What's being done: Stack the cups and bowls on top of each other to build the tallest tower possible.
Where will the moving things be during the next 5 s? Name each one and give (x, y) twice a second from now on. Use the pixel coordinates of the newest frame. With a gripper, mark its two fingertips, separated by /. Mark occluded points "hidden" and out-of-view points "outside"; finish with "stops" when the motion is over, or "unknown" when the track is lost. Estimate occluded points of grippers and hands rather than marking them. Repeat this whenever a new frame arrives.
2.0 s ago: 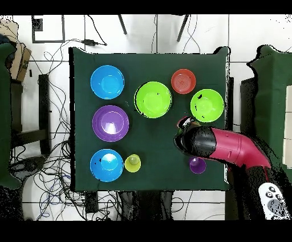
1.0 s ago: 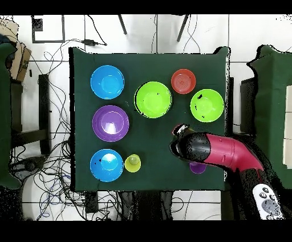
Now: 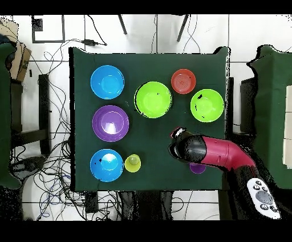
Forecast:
gripper: (181, 133)/(188, 139) (181, 135)/(188, 141) (188, 135)/(195, 142) (191, 136)/(198, 143) (190, 138)/(197, 145) (186, 140)/(192, 146) (186, 140)/(193, 147) (184, 142)/(190, 149) (181, 146)/(187, 152) (180, 146)/(187, 152) (190, 140)/(196, 146)

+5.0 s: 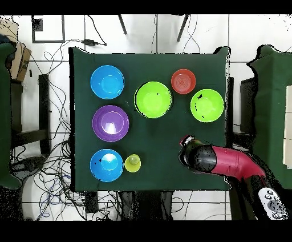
gripper: (189, 140)/(196, 146) (194, 140)/(201, 147) (200, 147)/(206, 154) (197, 151)/(203, 158) (191, 149)/(197, 156) (188, 149)/(194, 156) (184, 151)/(190, 157) (182, 155)/(188, 161) (190, 152)/(196, 158) (195, 149)/(201, 155) (194, 149)/(201, 156)

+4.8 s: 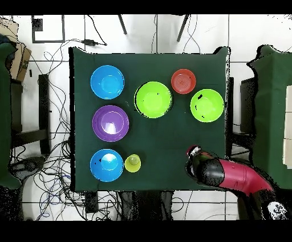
gripper: (195, 149)/(201, 155) (195, 150)/(201, 156) (199, 152)/(205, 158) (199, 156)/(205, 162) (195, 162)/(201, 169) (195, 164)/(201, 171) (192, 165)/(198, 172) stops

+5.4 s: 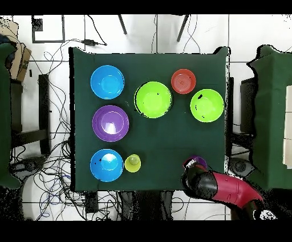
gripper: (191, 161)/(198, 168) (191, 160)/(197, 167) (188, 161)/(194, 167) (185, 163)/(192, 169) (186, 162)/(192, 169) (186, 162)/(192, 168) (186, 162)/(192, 168) (187, 161)/(193, 167) (189, 156)/(195, 162) (188, 149)/(194, 154) (193, 150)/(196, 152)

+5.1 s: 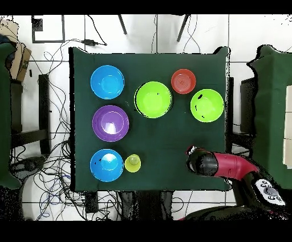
purple cup: hidden hidden hidden hidden hidden hidden hidden hidden (164, 113) (164, 114) (164, 120)
gripper: (196, 152)/(196, 152) (195, 152)/(195, 152) (195, 150)/(195, 150) (197, 142)/(197, 142) (197, 137)/(197, 137) (184, 131)/(184, 131) (175, 123)/(175, 123) (167, 115)/(167, 115) (160, 109)/(160, 109) (159, 109)/(159, 109) (160, 119)/(160, 119)

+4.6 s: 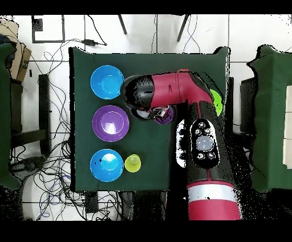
purple cup: (164, 114) (164, 122) (161, 124) (151, 126) (147, 126) (149, 125) (151, 123) (155, 121) (156, 118) (155, 117) (154, 117)
gripper: (160, 111)/(160, 111) (160, 120)/(160, 120) (157, 122)/(157, 122) (147, 124)/(147, 124) (144, 124)/(144, 124) (145, 123)/(145, 123) (148, 122)/(148, 122) (152, 119)/(152, 119) (153, 115)/(153, 115) (152, 114)/(152, 114) (150, 114)/(150, 114)

